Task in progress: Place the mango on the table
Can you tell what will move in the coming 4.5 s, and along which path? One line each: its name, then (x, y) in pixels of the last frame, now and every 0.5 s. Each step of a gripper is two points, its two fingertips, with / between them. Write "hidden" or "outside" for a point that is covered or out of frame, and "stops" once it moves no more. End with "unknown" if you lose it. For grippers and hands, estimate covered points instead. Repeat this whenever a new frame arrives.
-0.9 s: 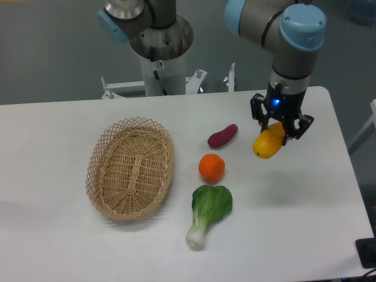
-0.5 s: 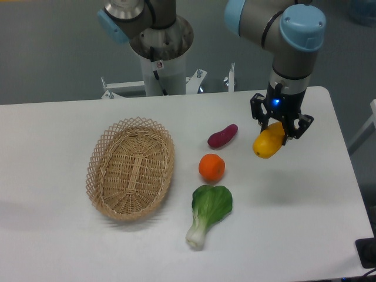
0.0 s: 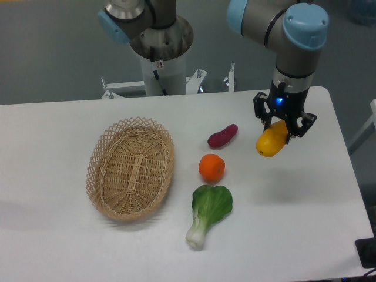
yellow mango: (273, 138) (273, 143) (278, 164) (277, 184) (269, 200) (266, 203) (267, 208) stops
black two-finger gripper: (267, 129)/(288, 140) (268, 134)/(289, 145) (273, 155)/(293, 165) (271, 176)/(292, 186) (262, 193)/(283, 201) (258, 194)/(281, 203) (254, 192)/(288, 205) (269, 168)/(306, 181) (285, 144)/(324, 156) (297, 125)/(338, 137)

